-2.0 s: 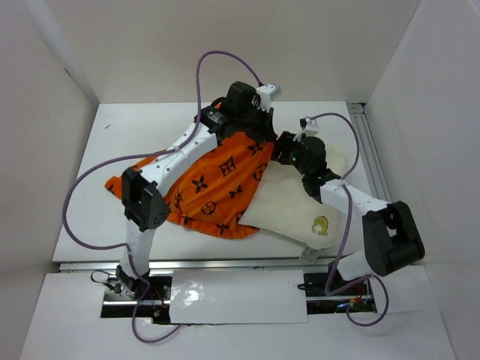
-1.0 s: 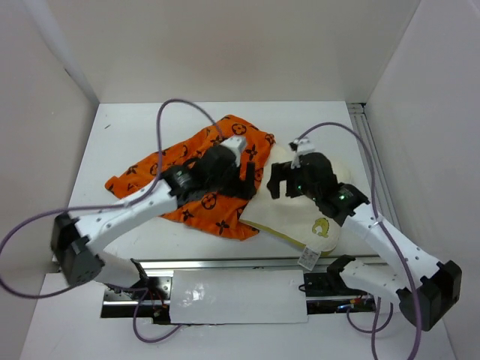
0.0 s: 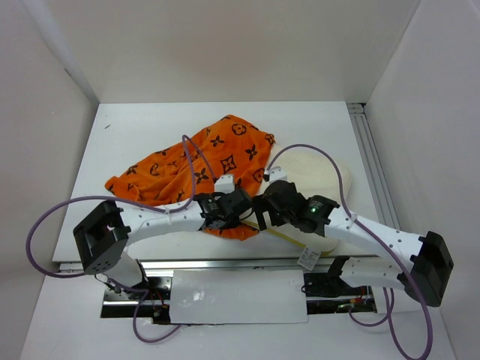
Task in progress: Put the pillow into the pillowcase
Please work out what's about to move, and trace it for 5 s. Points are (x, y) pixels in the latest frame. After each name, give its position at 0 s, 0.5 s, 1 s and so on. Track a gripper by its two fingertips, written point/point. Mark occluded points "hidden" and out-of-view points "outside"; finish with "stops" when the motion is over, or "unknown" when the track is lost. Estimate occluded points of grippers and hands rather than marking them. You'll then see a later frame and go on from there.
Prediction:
cream pillow with yellow edge: (294, 196) (290, 191) (285, 186) (279, 196) (276, 202) (276, 202) (276, 202) (273, 199) (270, 195) (267, 193) (264, 192)
orange patterned pillowcase: (203, 176) (198, 174) (194, 173) (188, 183) (190, 193) (190, 193) (190, 193) (189, 192) (190, 190) (192, 184) (194, 179)
robot's left gripper: (233, 221)/(233, 221) (229, 215)/(229, 215) (247, 209)/(247, 209) (255, 220)/(255, 220) (237, 233)/(261, 240) (235, 154)/(261, 157) (230, 150)/(248, 155) (238, 154)/(238, 154) (246, 136)/(246, 136) (283, 139)/(283, 139) (287, 150)/(287, 150)
robot's right gripper: (259, 219)/(283, 209) (271, 214)/(271, 214) (242, 183)/(242, 183) (245, 192)/(246, 192) (258, 191)/(280, 190) (301, 158)/(322, 165) (291, 152)/(311, 146) (271, 171)/(285, 159) (270, 159)/(271, 159) (262, 154)/(262, 154) (252, 154)/(253, 154)

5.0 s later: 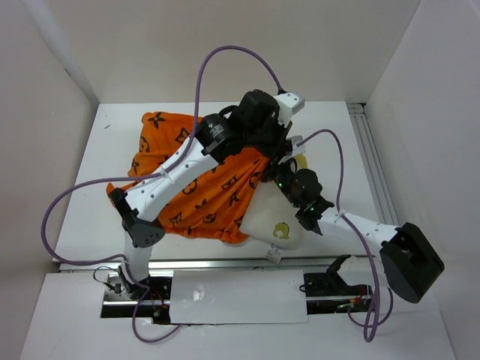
cream pillow with yellow edge: (264, 192) (264, 199) (264, 206) (263, 209) (257, 197) (253, 191) (254, 191) (253, 184) (247, 170) (228, 186) (229, 193)
orange patterned pillowcase: (194, 178) (196, 180) (198, 182) (199, 182) (188, 176) (183, 173) (183, 173) (181, 173) (178, 173) (171, 188) (165, 200)
robot's left gripper: (287, 150)/(287, 150) (271, 137)/(271, 137) (264, 145)/(285, 149) (224, 197)/(249, 205) (206, 221)/(231, 225) (198, 228)/(222, 231) (212, 226)/(212, 226) (213, 217)/(213, 217) (233, 205)/(233, 205) (238, 219)/(245, 225) (225, 200)/(250, 210)
robot's right gripper: (252, 154)/(253, 154) (256, 156)/(279, 157) (295, 158)/(319, 166) (280, 206)/(304, 206) (263, 188)/(287, 187) (256, 201)/(279, 191) (247, 224)/(267, 210) (248, 212)/(248, 212) (234, 176)/(234, 176) (227, 187)/(233, 185) (263, 188)/(285, 189)

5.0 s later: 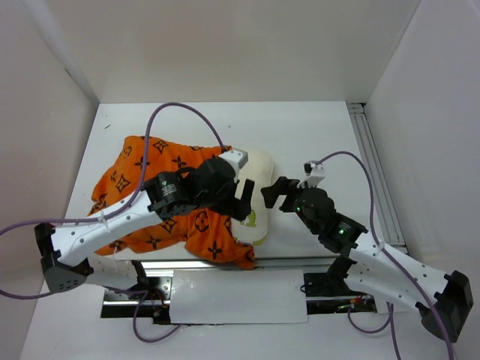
cream pillow with yellow edge: (229, 193) (229, 193) (229, 193) (229, 191) (227, 192) (224, 196) (224, 197) (224, 197) (220, 175) (212, 160) (206, 160)
orange patterned pillowcase: (165, 200) (165, 200) (165, 200) (166, 199) (167, 196) (163, 195) (161, 199) (161, 199) (161, 193) (157, 189) (152, 192)
robot's left gripper: (225, 200)/(250, 210) (224, 161)/(239, 163) (220, 162)/(220, 162) (235, 148)/(235, 148) (263, 154)/(263, 154) (247, 142)/(273, 152) (233, 182)/(257, 191) (242, 204)/(261, 213) (244, 189)/(244, 189) (226, 155)/(226, 155) (213, 154)/(213, 154)
robot's right gripper: (263, 188)/(286, 189) (273, 164)/(294, 172) (256, 165)/(275, 172) (256, 166)/(256, 166) (238, 165)/(238, 165) (244, 171)/(264, 169) (285, 174)/(308, 181) (291, 178)/(312, 186) (281, 187)/(300, 192) (242, 191)/(260, 192) (214, 177)/(229, 177)

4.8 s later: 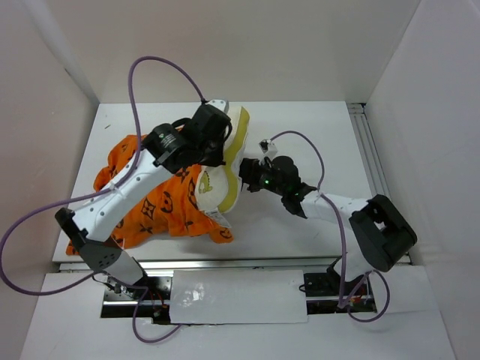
cream pillow with yellow edge: (208, 160) (201, 158) (197, 159) (226, 165) (243, 182) (251, 191) (251, 193) (248, 194) (241, 188) (235, 176) (236, 177)
orange patterned pillowcase: (152, 191) (152, 195) (152, 192) (185, 184) (195, 181) (199, 180) (199, 180) (196, 180) (193, 174) (197, 163) (201, 159)
robot's left gripper: (219, 157)/(219, 157) (211, 156)/(211, 156) (206, 157)/(206, 157) (224, 164)/(224, 164) (235, 179)/(236, 179) (238, 183)/(262, 191) (240, 187)/(258, 193) (251, 187)/(251, 187) (263, 176)/(263, 176) (264, 181)/(264, 181) (261, 186)/(262, 187)
robot's right gripper: (223, 179)/(240, 178) (196, 175)/(211, 175) (213, 171)/(213, 171) (282, 166)/(282, 166) (298, 187)/(299, 187) (305, 179)/(327, 187) (283, 181)/(302, 187) (268, 203)/(286, 209) (247, 187)/(247, 187) (232, 170)/(232, 170) (238, 174)/(242, 174)

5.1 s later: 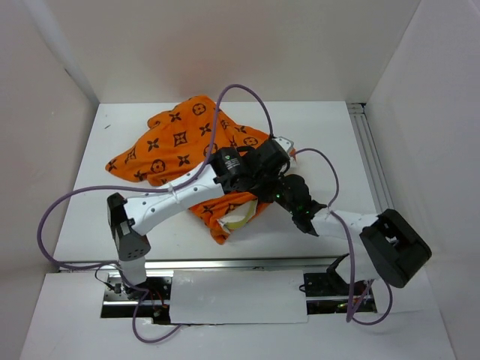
cream pillow with yellow edge: (237, 178) (239, 183) (239, 184) (239, 184) (239, 184) (239, 184) (239, 179) (238, 167) (237, 162) stops
robot's left gripper: (264, 190)/(267, 191) (250, 200)/(274, 212) (265, 197)/(288, 210) (272, 201)/(296, 211) (256, 178)/(279, 190) (249, 188)/(270, 201) (252, 192)/(252, 192) (246, 162)/(246, 162) stops
robot's right gripper: (244, 184)/(256, 185) (266, 208)/(288, 210) (286, 209)/(309, 217) (297, 211)/(321, 219) (289, 193)/(312, 202) (305, 186)/(327, 199) (303, 188)/(326, 199) (286, 188)/(294, 190) (260, 177)/(267, 177) (254, 178)/(267, 180) (251, 166)/(266, 172)

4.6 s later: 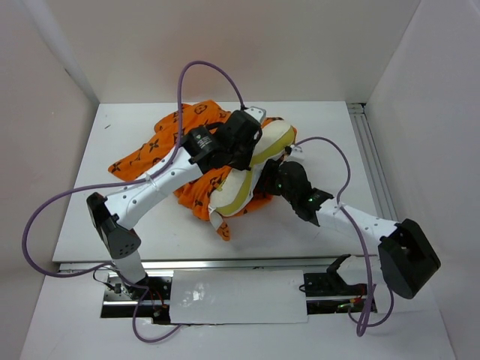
cream pillow with yellow edge: (237, 161) (237, 160) (238, 160) (236, 165) (247, 178) (254, 188) (254, 192) (236, 194) (218, 196) (209, 193) (208, 190)
orange patterned pillowcase: (205, 159) (204, 158) (203, 157) (206, 160) (213, 165) (216, 168) (217, 169) (205, 172) (192, 173) (186, 172) (184, 171)
robot's left gripper: (247, 161)/(247, 161) (248, 161)/(248, 161) (244, 159)/(244, 159) (231, 156)/(231, 156) (237, 176)/(257, 181) (284, 140)/(307, 155) (289, 167)/(301, 176) (260, 151)/(260, 151) (250, 196)/(250, 196) (244, 170)/(244, 170) (243, 163)/(243, 163)
robot's right gripper: (254, 177)/(268, 180) (250, 166)/(266, 172) (257, 170)/(257, 170) (294, 185)/(294, 185) (299, 183)/(299, 183) (300, 183)/(300, 183) (301, 187)/(301, 187) (309, 187)/(309, 187) (323, 150)/(323, 150) (275, 185)/(280, 185) (247, 190)/(254, 189)

